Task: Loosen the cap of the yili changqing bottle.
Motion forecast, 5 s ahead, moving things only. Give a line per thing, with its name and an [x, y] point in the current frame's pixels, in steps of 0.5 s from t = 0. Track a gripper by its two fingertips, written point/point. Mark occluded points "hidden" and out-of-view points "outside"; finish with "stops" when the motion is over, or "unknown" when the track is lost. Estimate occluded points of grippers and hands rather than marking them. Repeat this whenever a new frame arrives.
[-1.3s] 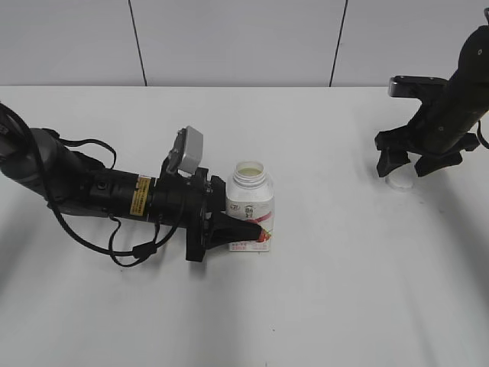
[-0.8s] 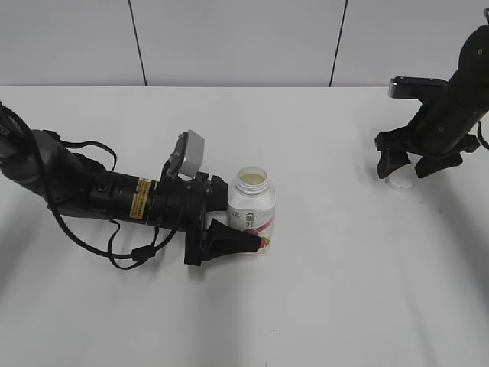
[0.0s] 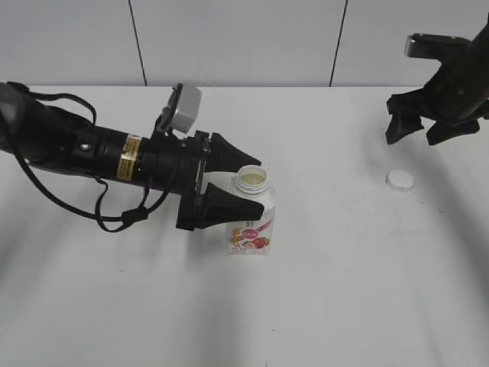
robot's left gripper: [261, 179]/[261, 210] [231, 123]/[239, 154] [104, 45]/[139, 68] [23, 95]/[67, 106] [60, 137]/[103, 139] outside/[33, 144] outside outside stops
robot's right gripper: [391, 140]/[427, 140] [403, 96]/[441, 96] [413, 75]/[453, 76] [416, 86]/[457, 86] [426, 112]/[468, 111] [460, 85]/outside outside outside stops

